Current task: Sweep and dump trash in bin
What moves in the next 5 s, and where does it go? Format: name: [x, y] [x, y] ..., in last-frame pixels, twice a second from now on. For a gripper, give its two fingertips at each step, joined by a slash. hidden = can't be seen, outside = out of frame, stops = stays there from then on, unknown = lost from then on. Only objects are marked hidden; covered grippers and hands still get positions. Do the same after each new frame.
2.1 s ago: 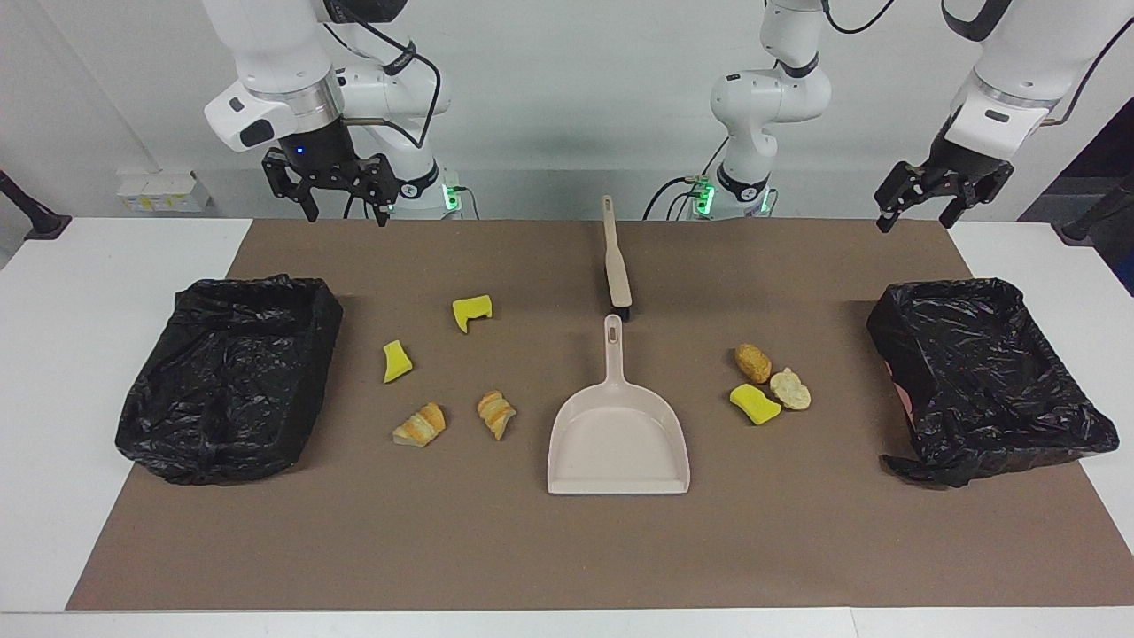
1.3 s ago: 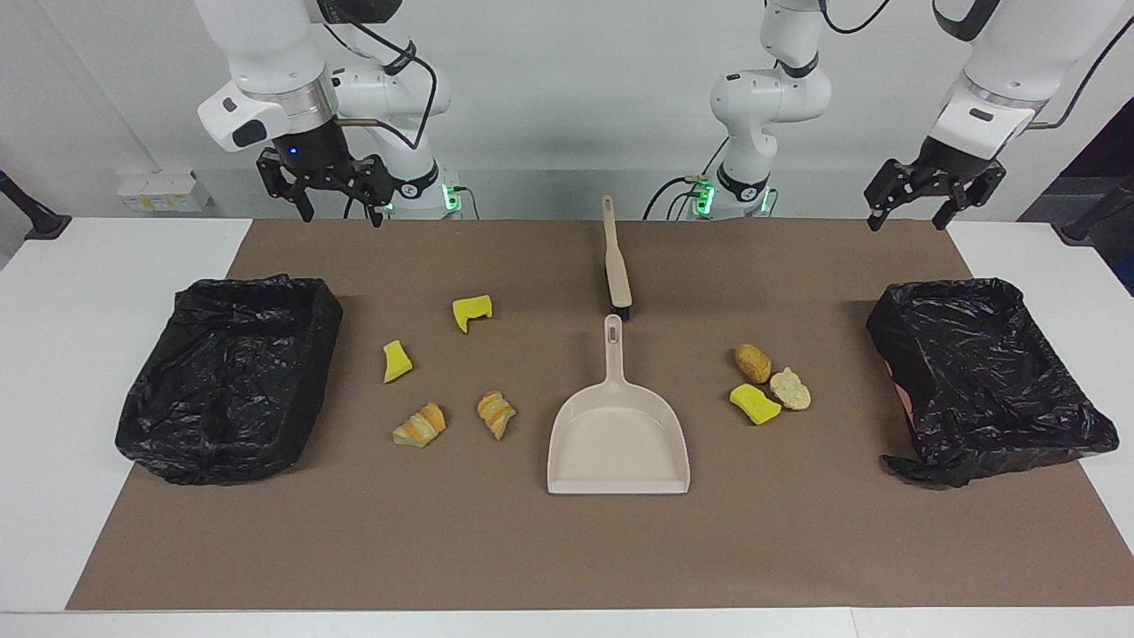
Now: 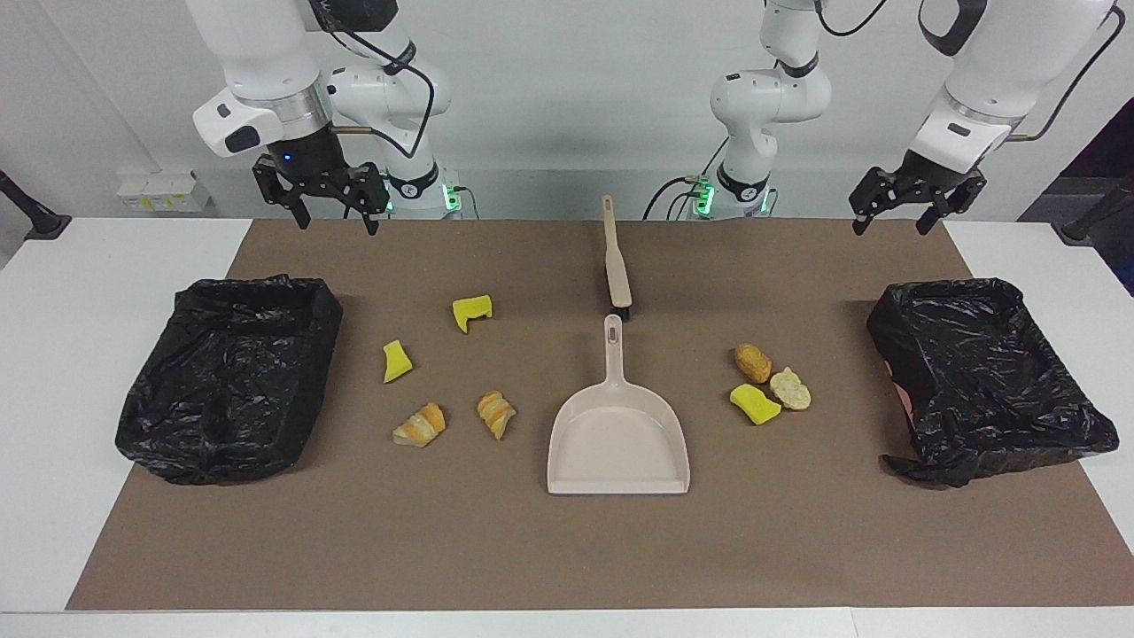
beige dustpan: [617, 431] [617, 431] [617, 431] [617, 431] [617, 431] [617, 431] [617, 431] [623, 431] [634, 424] [627, 416] [619, 392]
beige hand brush: [617, 266] [617, 266] [617, 266] [617, 266] hidden hidden hidden hidden hidden [638, 261] [675, 270]
robot's left gripper: [802, 240]/[858, 242] [747, 247]/[800, 248] [661, 228]/[708, 231] [602, 239]/[643, 241] [591, 236]/[631, 237] [611, 236]/[623, 236] [619, 232]/[624, 232] [613, 232]/[634, 232] [617, 233]/[631, 233] [638, 232]/[649, 231] [710, 226]/[723, 224]
robot's right gripper: [316, 230]/[379, 235] [394, 282]/[457, 282] [493, 342]/[553, 343] [570, 362]/[624, 363] [595, 359]/[646, 359] [601, 368]/[649, 367] [604, 365]/[634, 365] [610, 365]/[627, 364] [595, 358]/[611, 353] [554, 347]/[566, 337] [554, 346]/[561, 333]

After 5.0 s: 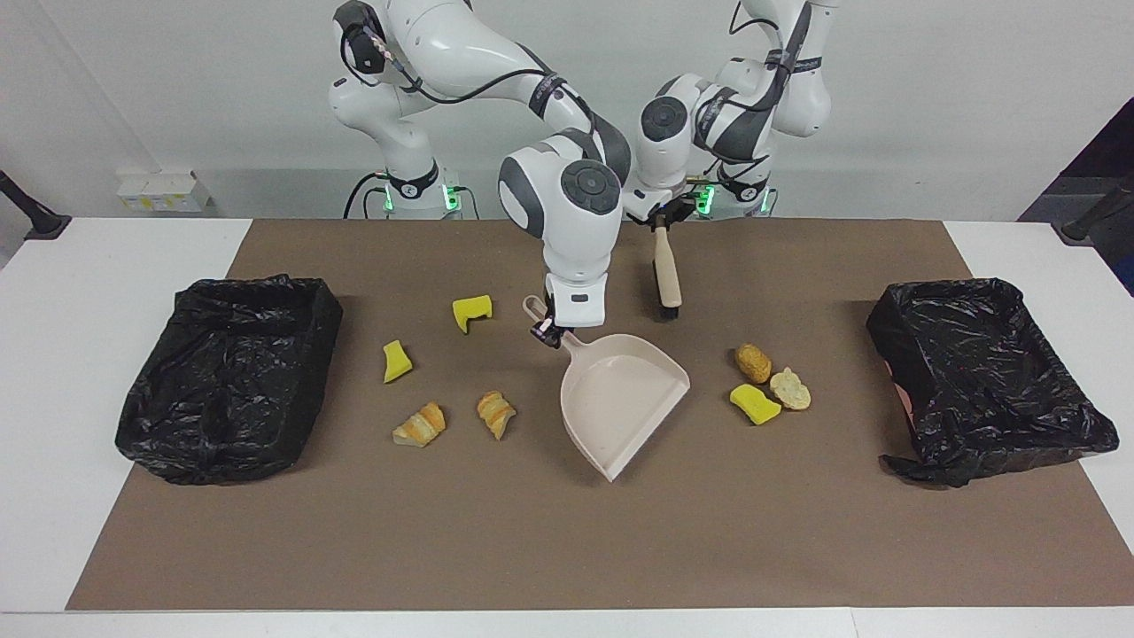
beige dustpan: [618, 393] [623, 376] [630, 381] [639, 383] [648, 386] [649, 386] [649, 386] [647, 387] [646, 389] [642, 392] [609, 391]
beige hand brush: [666, 268] [834, 311] [858, 351] [832, 359] [759, 362] [701, 358] [720, 349] [740, 332] [723, 331] [709, 335] [716, 305]
yellow sponge piece: [755, 404] [755, 404] [755, 404] [755, 404] [711, 399] [663, 392] [658, 393] [656, 394] [655, 395] [651, 398] [619, 399]
brown bread roll: [753, 362] [753, 362] [753, 362] [753, 362] [729, 356] [689, 344] [686, 347] [686, 349] [677, 352] [663, 358] [636, 358]
pale striped bread piece: [790, 388] [790, 388] [790, 388] [790, 388] [741, 392] [683, 385] [677, 387] [674, 389] [673, 390] [669, 392] [655, 395]
robot's left gripper: [704, 225]/[717, 223] [813, 268]/[826, 265] [832, 312]/[846, 310] [797, 322]/[810, 321] [734, 326]/[747, 325] [673, 318]/[686, 317] [712, 302]/[724, 299] [699, 291]/[710, 288] [669, 303]/[680, 301] [697, 289]/[710, 287] [692, 257]/[706, 255]
robot's right gripper: [554, 346]/[562, 333] [555, 354]/[559, 340] [562, 373]/[564, 359] [573, 378]/[573, 363] [581, 382]/[581, 367] [581, 382]/[581, 368] [581, 382]/[581, 368] [579, 383]/[579, 369] [579, 383]/[579, 369] [569, 387]/[570, 373] [541, 383]/[543, 369]

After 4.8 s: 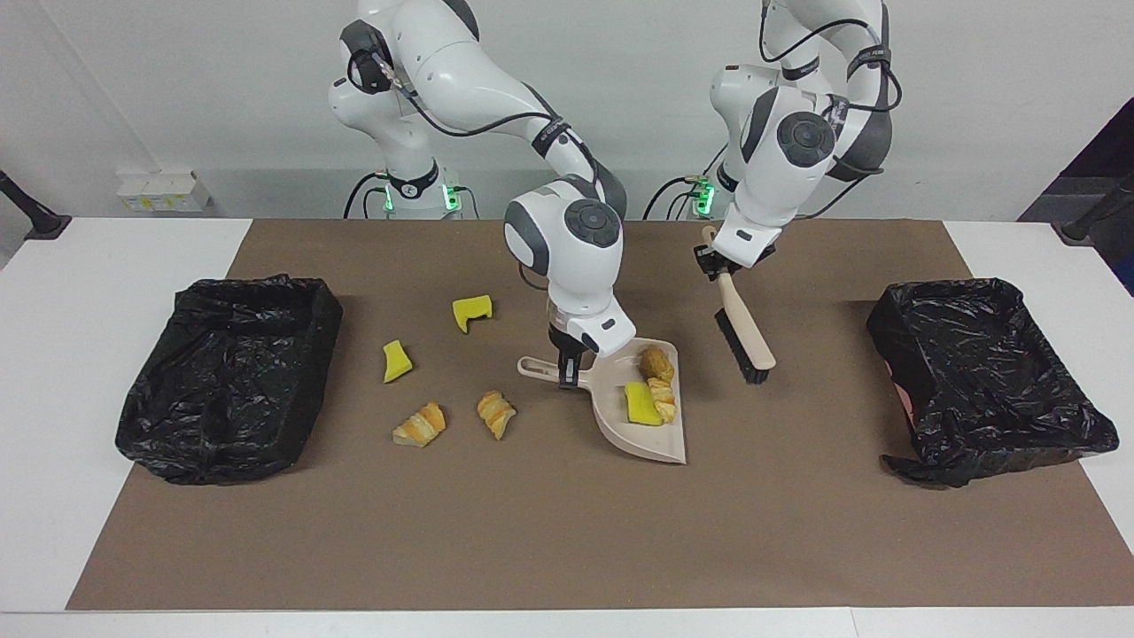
beige dustpan: [633, 397] [563, 380] [480, 372] [430, 366] [495, 366] [544, 371] [568, 380] stops
beige hand brush: [739, 319] [679, 284] [662, 286] [679, 312] [679, 341] [674, 349] [659, 352] [639, 348] [699, 368] [703, 377] [655, 353]
yellow sponge piece: [641, 404] [576, 389] [492, 379] [440, 374] [503, 374] [551, 379] [576, 387] [579, 393] [581, 393] [580, 394] [561, 402]
brown bread roll: [656, 363] [596, 350] [518, 339] [470, 334] [524, 334] [564, 338] [586, 346] [590, 352] [592, 353] [591, 353] [579, 356]
pale striped bread piece: [661, 399] [646, 389] [637, 400] [634, 404] [634, 404] [634, 404] [636, 404] [639, 404] [645, 402] [641, 402] [601, 396]
robot's left gripper: [709, 265]/[722, 263] [653, 249]/[666, 247] [632, 252]/[644, 251] [664, 297]/[676, 295] [656, 305]/[669, 304] [655, 307]/[668, 307] [641, 311]/[654, 311] [626, 300]/[639, 300] [681, 326]/[694, 325] [651, 331]/[664, 331] [604, 310]/[617, 311]
robot's right gripper: [558, 388]/[560, 373] [489, 369]/[492, 355] [374, 360]/[380, 345] [355, 359]/[361, 343] [433, 364]/[434, 348] [487, 386]/[485, 371] [502, 390]/[500, 375] stops

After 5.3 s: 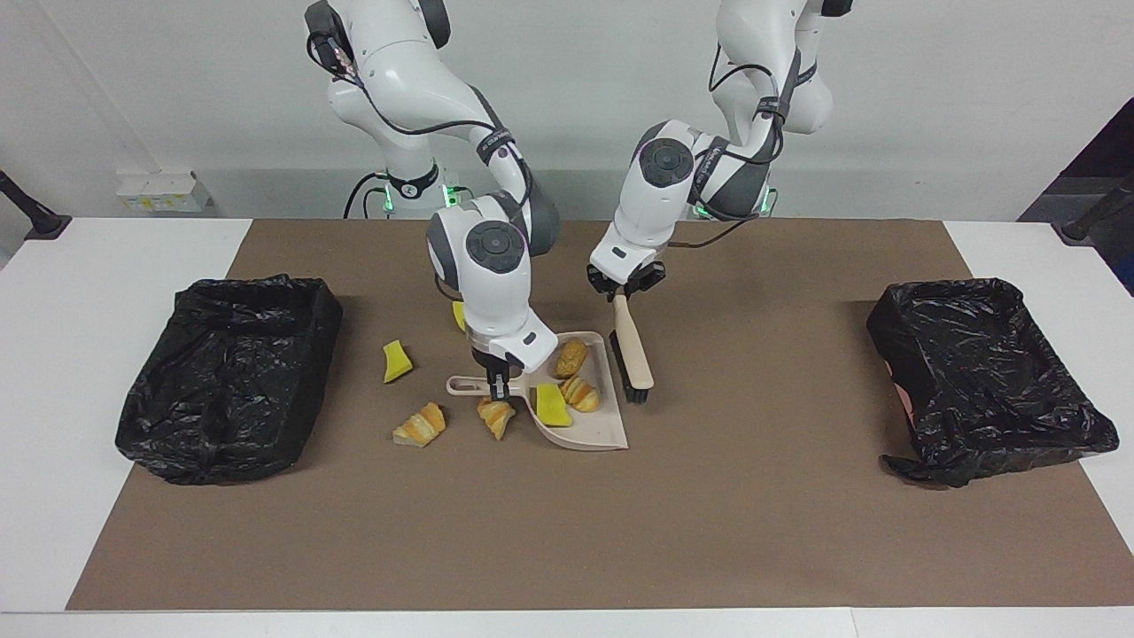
beige dustpan: [569, 390] [544, 392] [404, 379] [277, 368] [223, 365] [211, 358] [205, 354] [188, 351] [179, 348] [182, 346] [174, 334]
beige hand brush: [629, 340] [651, 321] [636, 284] [641, 289] [643, 295] stops
yellow sponge piece: [551, 406] [527, 406] [384, 393] [252, 380] [195, 371] [184, 362] [187, 361] [193, 366] [201, 368] [214, 367] [227, 365]
brown bread roll: [572, 358] [552, 358] [428, 343] [310, 333] [260, 330] [251, 326] [257, 329] [274, 346] [281, 354] stops
pale striped bread piece: [579, 393] [559, 396] [426, 383] [299, 371] [243, 367] [230, 362] [228, 365] [239, 368] [246, 367] stops
robot's left gripper: [610, 300]/[623, 299] [626, 270]/[639, 268] [619, 256]/[631, 255] [622, 259]/[634, 257] [625, 272]/[642, 270] [622, 281]/[664, 276] [699, 307]/[744, 300] [788, 311]/[836, 306] [831, 273]/[884, 272] [853, 226]/[911, 224] [864, 215]/[923, 214]
robot's right gripper: [498, 399]/[497, 384] [451, 397]/[452, 382] [316, 377]/[323, 361] [169, 354]/[180, 339] [129, 343]/[142, 329] [113, 324]/[126, 309] [119, 314]/[134, 299] [93, 301]/[109, 286] [102, 298]/[116, 282] [93, 286]/[107, 270] [103, 279]/[116, 262]

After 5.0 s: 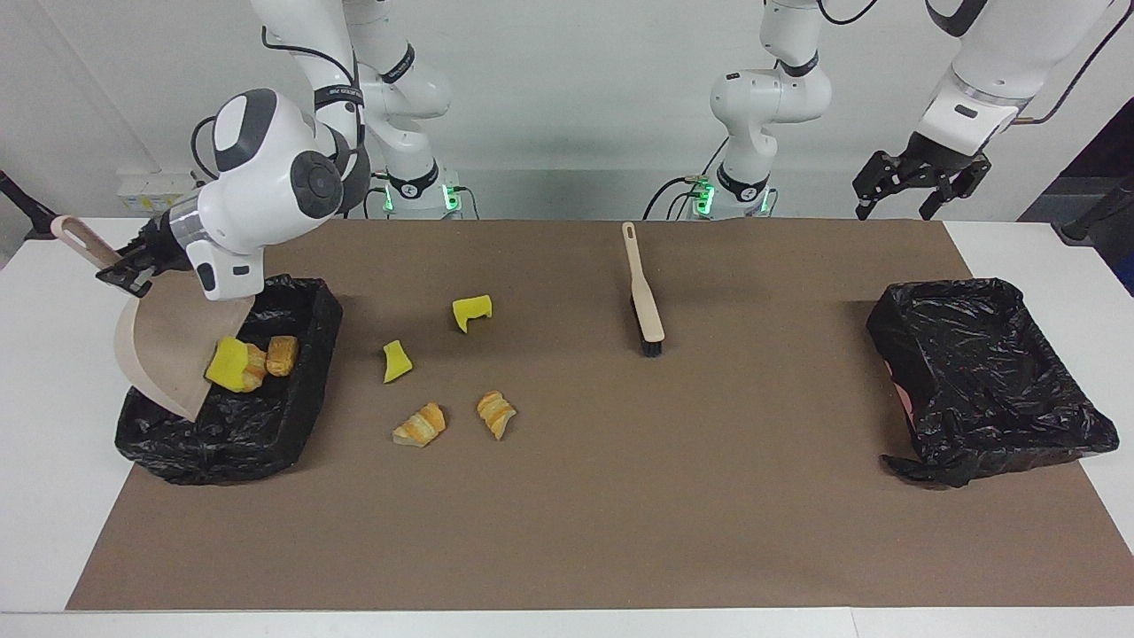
beige dustpan: [174, 333] [166, 330] [184, 333] [227, 334] [332, 372] [438, 416] [543, 441] [602, 442] [650, 444] [659, 449] [665, 445]
yellow sponge piece: [229, 365] [226, 372] [240, 387] [259, 397] hidden [259, 397] stops
robot's right gripper: [102, 278]/[114, 261] [98, 274]/[109, 257] [108, 271]/[122, 256] [155, 274]/[171, 261] [256, 302]/[274, 291] [393, 344]/[413, 338] [506, 360]/[526, 358] [604, 361]/[622, 360] [627, 374]/[645, 372] [637, 379]/[655, 377] [642, 375]/[659, 373]

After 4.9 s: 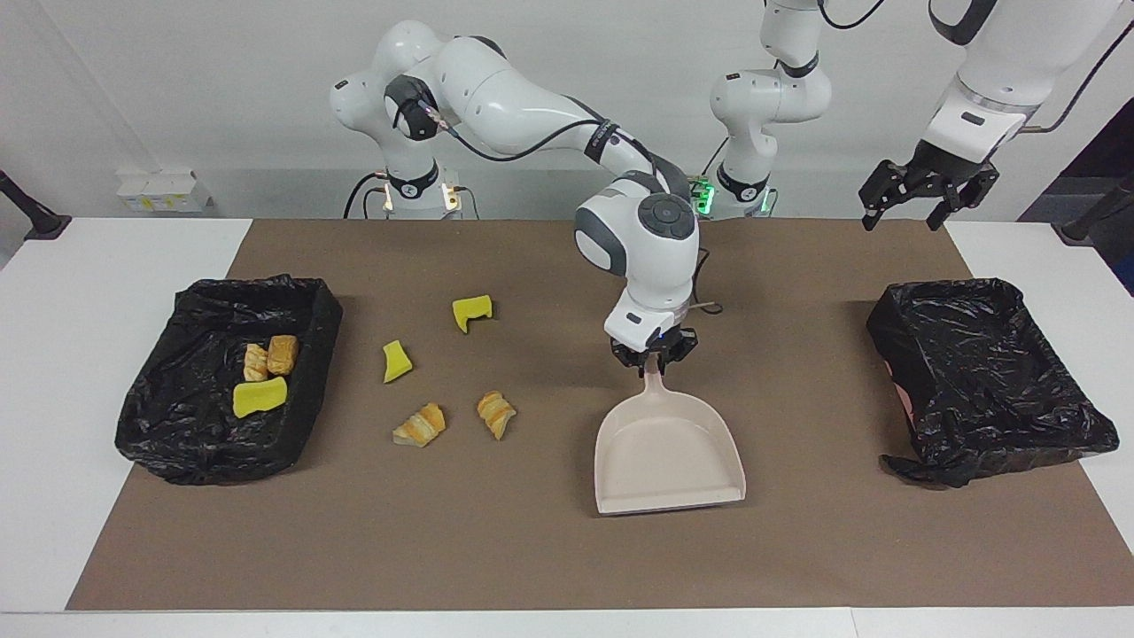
robot's left gripper: [872, 225]/[932, 224] [872, 225]/[932, 224] [872, 225]/[932, 224] [872, 225]/[932, 224] [872, 225]/[932, 224] [872, 225]/[932, 224] [853, 271]/[913, 269] [746, 345]/[802, 342] [680, 370]/[733, 367] [633, 369]/[682, 365] [618, 365]/[665, 363]
robot's right gripper: [643, 375]/[660, 373] [637, 377]/[658, 375] [638, 370]/[669, 367] [626, 313]/[671, 310] [604, 264]/[645, 260] [623, 251]/[660, 245] [616, 257]/[650, 252] [620, 255]/[648, 251] [619, 256]/[645, 252] [628, 252]/[640, 250] [626, 243]/[638, 243]

